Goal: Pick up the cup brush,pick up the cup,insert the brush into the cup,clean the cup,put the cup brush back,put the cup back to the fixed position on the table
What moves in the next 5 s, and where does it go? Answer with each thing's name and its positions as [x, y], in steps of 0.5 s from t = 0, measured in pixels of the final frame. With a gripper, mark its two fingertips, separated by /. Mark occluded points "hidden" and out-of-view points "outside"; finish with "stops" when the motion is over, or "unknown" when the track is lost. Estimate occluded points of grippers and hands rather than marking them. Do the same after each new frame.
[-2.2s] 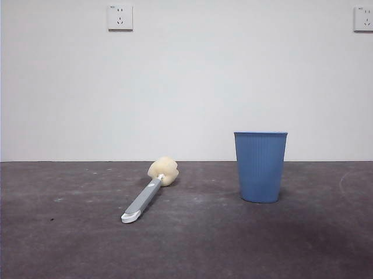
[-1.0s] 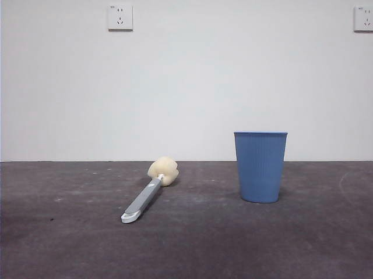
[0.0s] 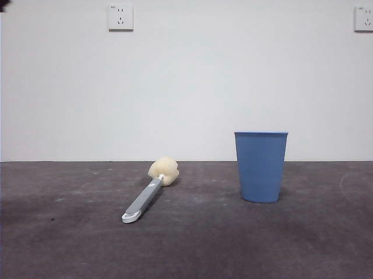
cup brush with gray handle and sponge head: [151, 188] [151, 188] [151, 188] [151, 188] [151, 188] [155, 188] [141, 108] [114, 33] [90, 15] [89, 16] [88, 21]
blue ribbed plastic cup: [261, 166] [261, 166] [261, 166] [261, 166] [261, 166] [261, 166] [261, 166] [261, 166] [261, 166] [261, 166] [262, 156]
left gripper: [0, 38]/[6, 7] [54, 103]/[101, 82] [106, 153]/[155, 150] [111, 194]/[162, 196] [114, 203]/[153, 208] [125, 206]/[142, 213] [108, 123]/[120, 128] [71, 45]/[83, 47] [39, 27]/[49, 25] [38, 28]/[48, 26] [28, 31]/[38, 31]
right gripper: outside outside outside outside outside outside outside [287, 83]/[337, 117] [252, 150]/[303, 162] [239, 159]/[284, 167] [239, 152]/[279, 156]

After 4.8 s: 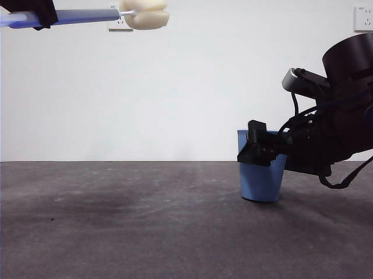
cup brush with gray handle and sponge head: [89, 16] [88, 26] [99, 67] [136, 86] [154, 98] [168, 109] [130, 105] [168, 114] [131, 109] [82, 70] [87, 129]
blue ribbed plastic cup: [262, 165] [263, 143] [306, 110] [301, 105] [284, 106] [257, 123] [258, 122] [255, 121] [257, 121] [291, 106] [304, 31]
left gripper: [38, 28]/[48, 27] [16, 36]/[25, 37] [1, 71]/[9, 71] [31, 93]/[40, 91] [66, 108]/[75, 106] [94, 102]/[105, 99] [6, 87]/[19, 85] [93, 112]/[104, 110] [10, 97]/[23, 95] outside [48, 146]/[59, 149]
right gripper: [238, 159]/[278, 166] [241, 143]/[280, 144] [294, 131]/[308, 116] [299, 133]/[297, 111] [288, 137]/[280, 113] [265, 158]/[253, 123] [265, 156]/[254, 121] [263, 157]/[252, 121] [262, 157]/[254, 121] [279, 132]/[295, 111] [275, 28]/[328, 26]

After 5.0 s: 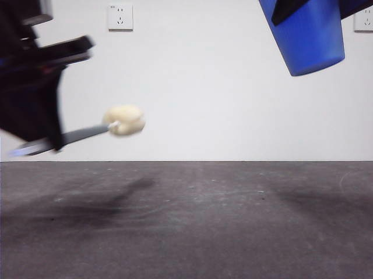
cup brush with gray handle and sponge head: [87, 132] [113, 166] [121, 193] stops
blue ribbed plastic cup: [305, 28] [298, 27] [290, 33] [270, 74] [256, 139] [257, 162] [257, 165] stops
left gripper: [48, 146]/[59, 149] [83, 183]/[100, 188] [91, 214]/[115, 215] [82, 198]/[128, 191] [71, 160]/[127, 145] [68, 141]/[123, 124] [64, 142]/[120, 127] [71, 135]/[124, 115] [63, 105]/[87, 94] [55, 83]/[62, 82] outside
right gripper: [274, 24]/[329, 22] [266, 16]/[325, 22] [259, 23]/[317, 30] [243, 70]/[294, 76] [233, 138]/[274, 140] [235, 158]/[276, 160] [235, 156]/[280, 157] [262, 106]/[315, 120] [308, 14]/[353, 57] [339, 37]/[346, 41] [339, 37]/[346, 41]

